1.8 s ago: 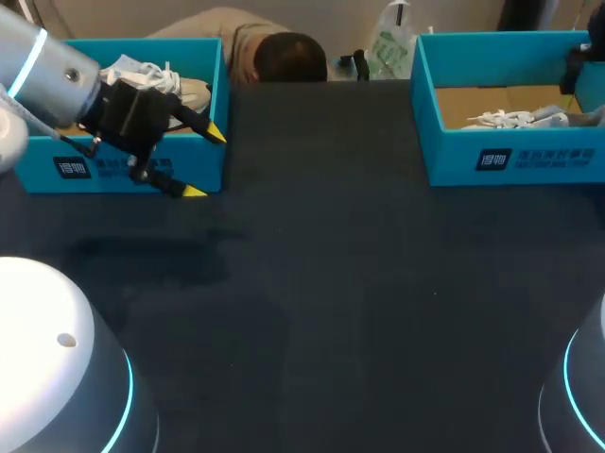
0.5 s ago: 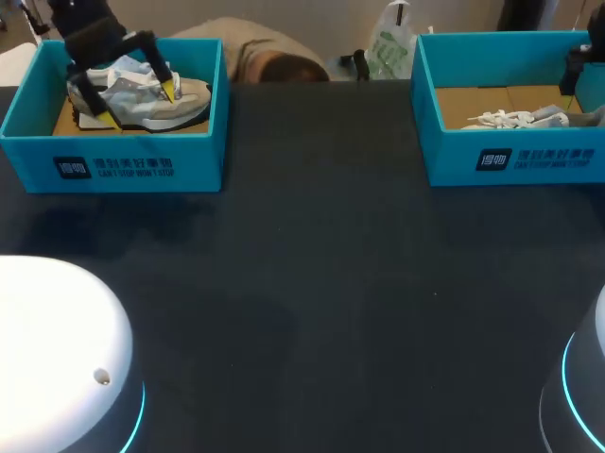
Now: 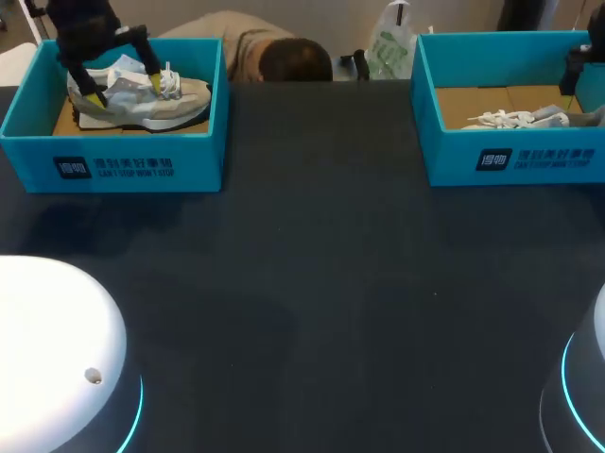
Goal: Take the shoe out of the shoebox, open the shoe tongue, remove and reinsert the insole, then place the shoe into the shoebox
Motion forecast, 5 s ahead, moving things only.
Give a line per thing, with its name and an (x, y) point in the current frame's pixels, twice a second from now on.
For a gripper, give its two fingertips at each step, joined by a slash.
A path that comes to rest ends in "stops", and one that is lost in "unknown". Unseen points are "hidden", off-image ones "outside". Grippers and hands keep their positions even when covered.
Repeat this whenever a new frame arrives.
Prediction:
robot's left gripper: (156, 91)/(109, 106) (135, 87)/(88, 95) (114, 79)/(69, 81) (115, 75)/(71, 77) (97, 74)/(54, 74) (80, 70)/(38, 67) (80, 67)/(54, 64) (81, 76)/(62, 74) (81, 86)/(61, 85) (86, 90)/(60, 88) (84, 97)/(64, 96)
robot's right gripper: (568, 108)/outside (570, 110)/outside (575, 124)/outside stops

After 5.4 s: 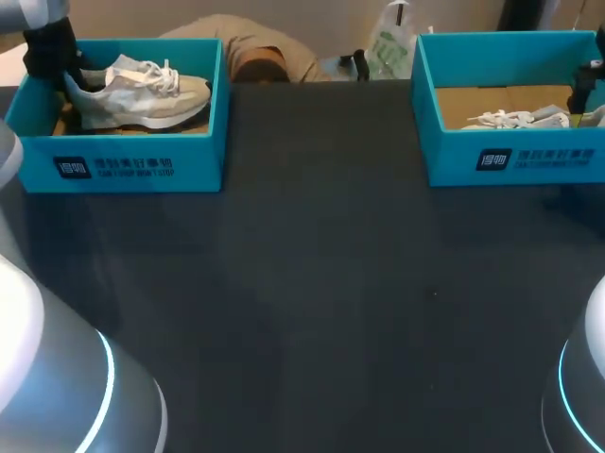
beige and white sneaker: (137, 96) (128, 83) (117, 48) (104, 18) (96, 13) (105, 21) (130, 34) (155, 47) (185, 68) (223, 102) (263, 130)
robot's left gripper: (80, 101)/(70, 101) (72, 87)/(65, 86) (58, 56)/(51, 56) (39, 21)/(31, 20) (25, 22)/(17, 22) (27, 24)/(19, 24) (51, 34)/(42, 34) (72, 52)/(62, 52) (103, 82)/(93, 81) (136, 115)/(126, 115) (174, 145)/(164, 145)

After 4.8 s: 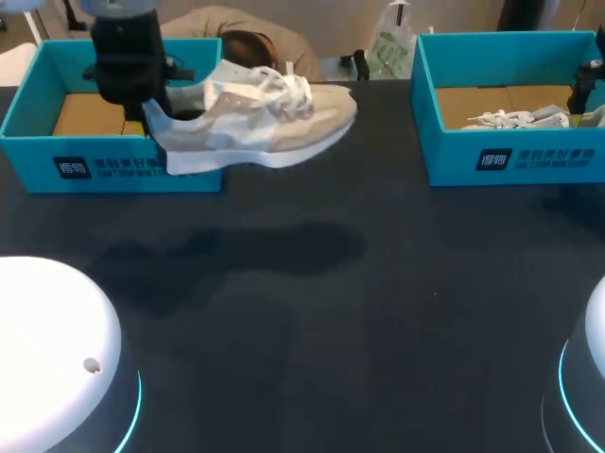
beige and white sneaker: (248, 121) (286, 143) (319, 186) (331, 210) (327, 239) (325, 266) stops
robot's left gripper: (159, 135)/(149, 135) (193, 160)/(183, 160) (222, 192)/(211, 192) (236, 219)/(226, 219) (239, 248)/(230, 248) (241, 270)/(232, 270) (245, 279)/(233, 278) (268, 267)/(221, 265) (268, 238)/(216, 241) (247, 218)/(194, 226) (224, 209)/(173, 221)

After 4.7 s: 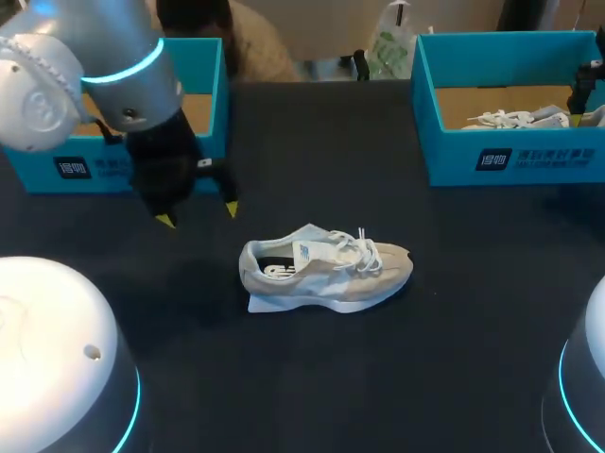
robot's left gripper: (229, 212)/(177, 223) (224, 210)/(172, 222) (222, 203)/(171, 222) (195, 189)/(151, 223) (174, 203)/(144, 246) (154, 220)/(136, 266) (153, 243)/(142, 287) (152, 255)/(144, 298) (164, 256)/(160, 297) (197, 254)/(196, 294) (225, 256)/(226, 295)

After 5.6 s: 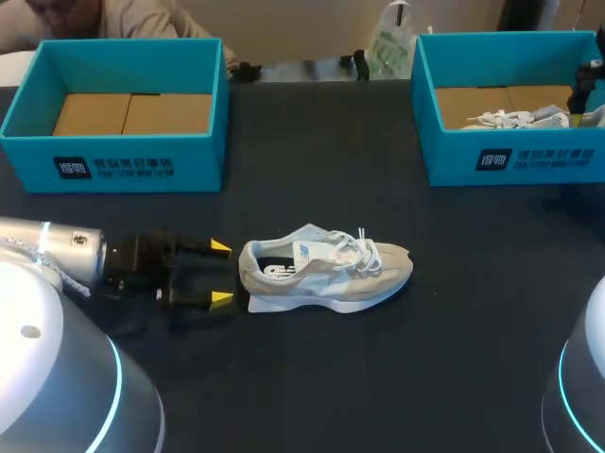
robot's left gripper: (229, 256)/(231, 296) (244, 260)/(245, 298) (259, 260)/(262, 297) (272, 262)/(275, 299) stops
robot's right gripper: (577, 126)/outside (577, 126)/outside (577, 126)/outside (577, 126)/outside (577, 126)/outside (577, 126)/outside (541, 125)/(593, 125) (474, 135)/(527, 135) (418, 156)/(473, 153) (367, 177)/(424, 176) (319, 206)/(375, 201)

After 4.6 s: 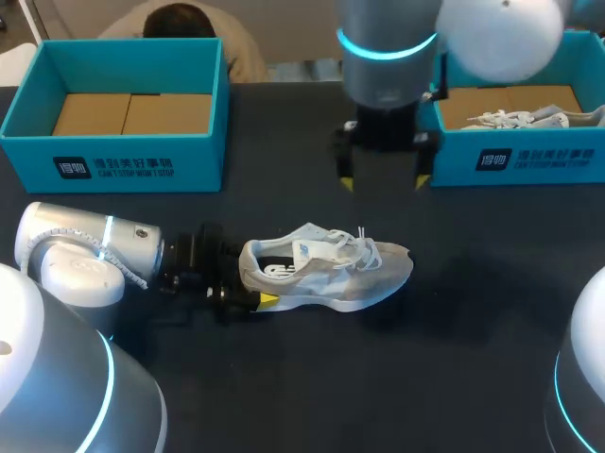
robot's right gripper: (356, 186)/(413, 184) (316, 207)/(371, 201) (311, 206)/(366, 199) (302, 224)/(357, 223) (291, 242)/(344, 239) (284, 259)/(334, 252) (291, 263)/(338, 252) (311, 268)/(354, 253) (333, 253)/(354, 245) (355, 243)/(357, 242) (381, 243)/(383, 243)

